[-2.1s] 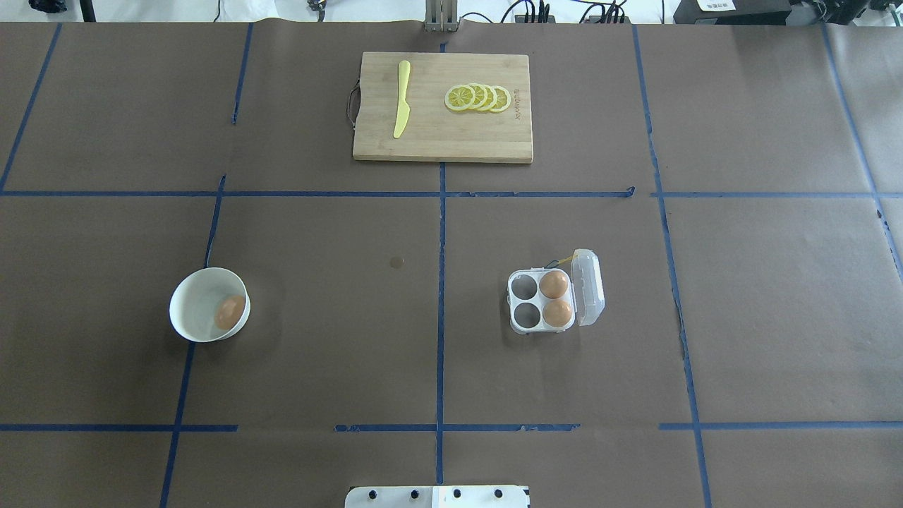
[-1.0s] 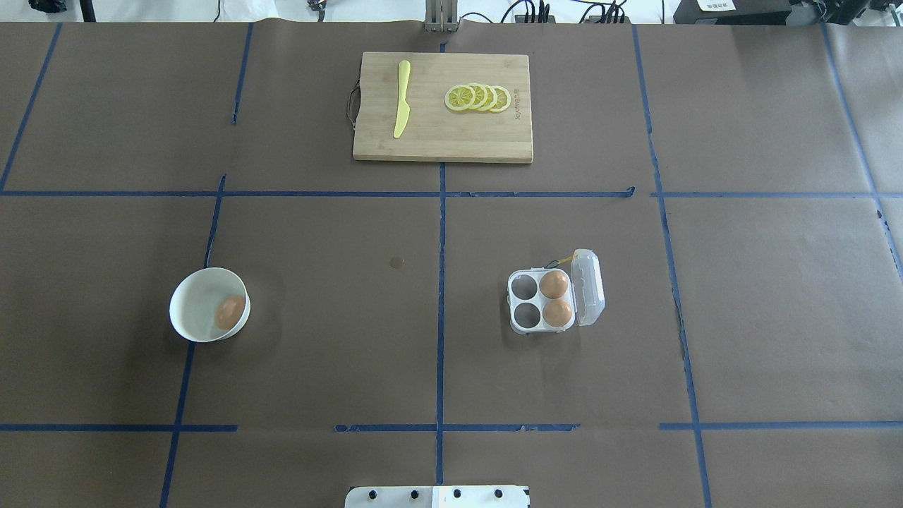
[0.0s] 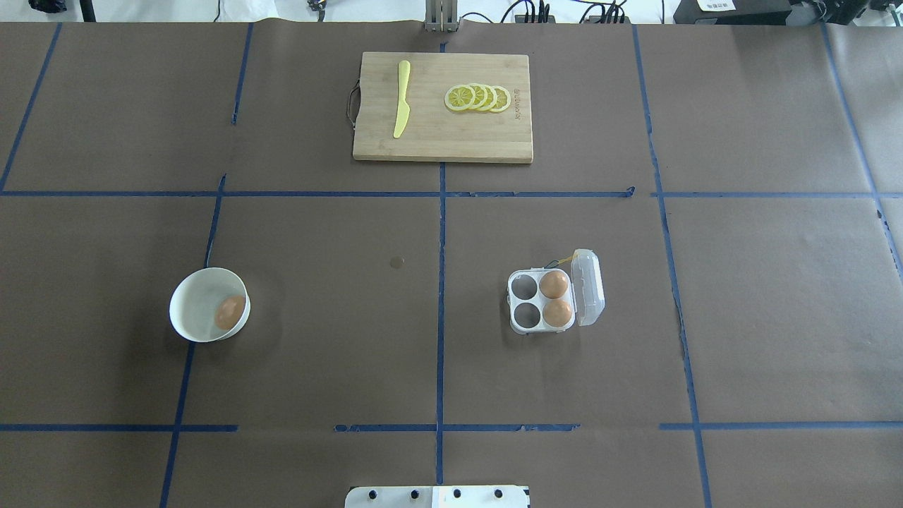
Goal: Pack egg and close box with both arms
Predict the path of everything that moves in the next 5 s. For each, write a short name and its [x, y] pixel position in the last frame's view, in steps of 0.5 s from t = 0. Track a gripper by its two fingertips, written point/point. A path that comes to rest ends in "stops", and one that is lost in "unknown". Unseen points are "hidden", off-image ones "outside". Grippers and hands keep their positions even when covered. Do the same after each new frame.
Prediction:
robot's left gripper: outside outside [9, 130]/[40, 168] [129, 191]/[164, 222] [175, 243]/[202, 268] [195, 278]/[221, 303] [205, 292]/[230, 317] [214, 292]/[237, 315] [218, 291]/[241, 313] [221, 290]/[244, 312] [226, 291]/[243, 309]

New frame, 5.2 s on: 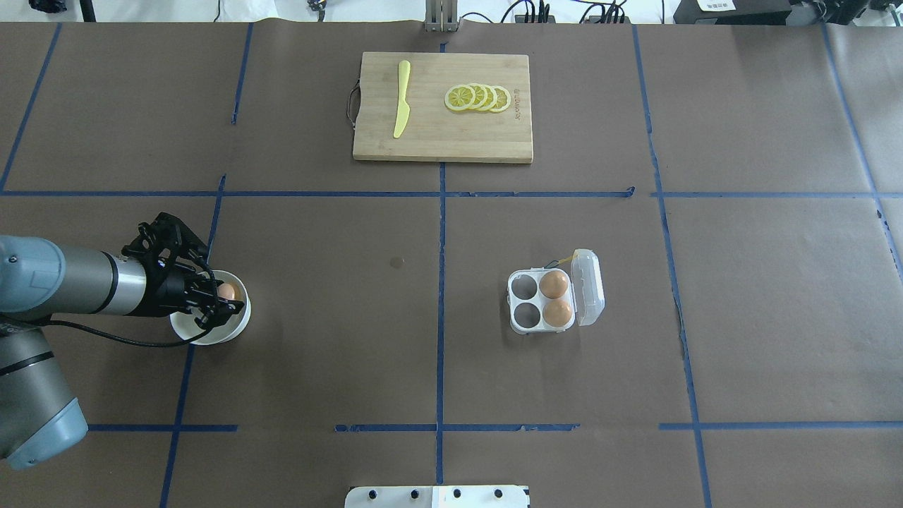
brown egg: [223, 296] [216, 280] [268, 245] [352, 216] [443, 235] [506, 269] [529, 286] [533, 293] [532, 291] [526, 285] [526, 285]
robot's left gripper: [223, 290]/[240, 308] [214, 272]/[228, 295] [265, 236]/[277, 262] [358, 197]/[370, 226] [450, 227]/[463, 257] [513, 253]/[526, 282] [528, 275]/[541, 304] [528, 278]/[542, 308] [524, 273]/[542, 315] [526, 271]/[547, 313] [510, 248]/[541, 294]

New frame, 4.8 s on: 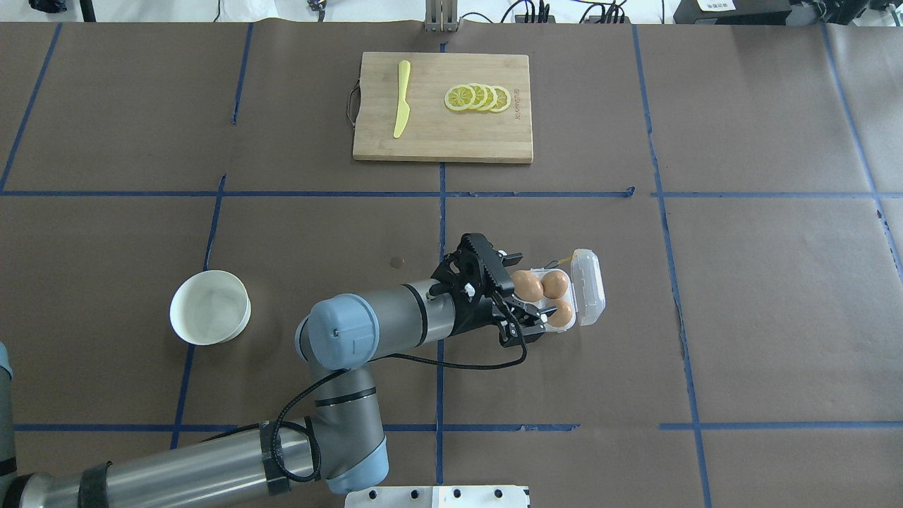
robot's left gripper: [521, 262]/[551, 309] [475, 225]/[505, 269] [340, 164]/[377, 203] [145, 86]/[193, 122] outside/[33, 90] outside outside outside outside outside outside
robot's right gripper: outside outside outside outside outside outside outside [879, 210]/outside [772, 252]/[786, 255] [654, 278]/[663, 281] [561, 276]/[567, 278]

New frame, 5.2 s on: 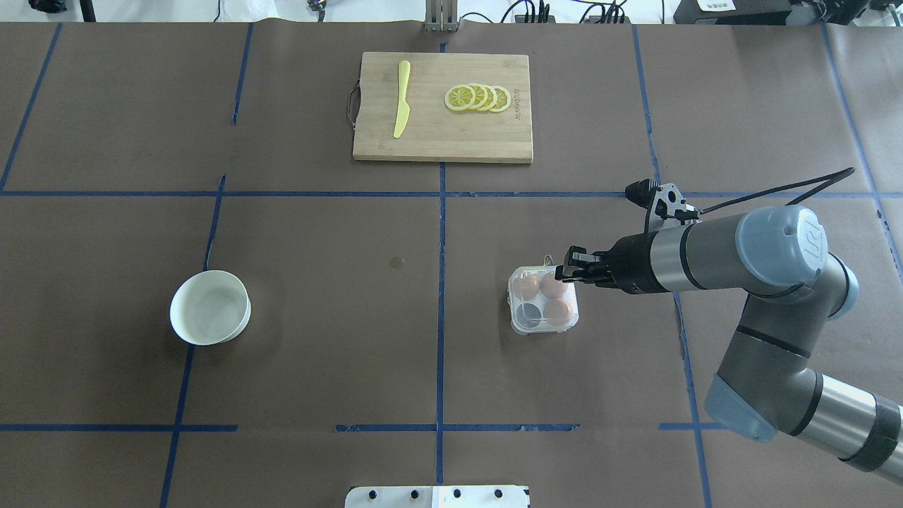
robot's right gripper: [555, 275]/[561, 277] [592, 258]/[598, 260] [700, 229]/[708, 230] [875, 232]/[889, 229] outside outside outside outside outside outside outside

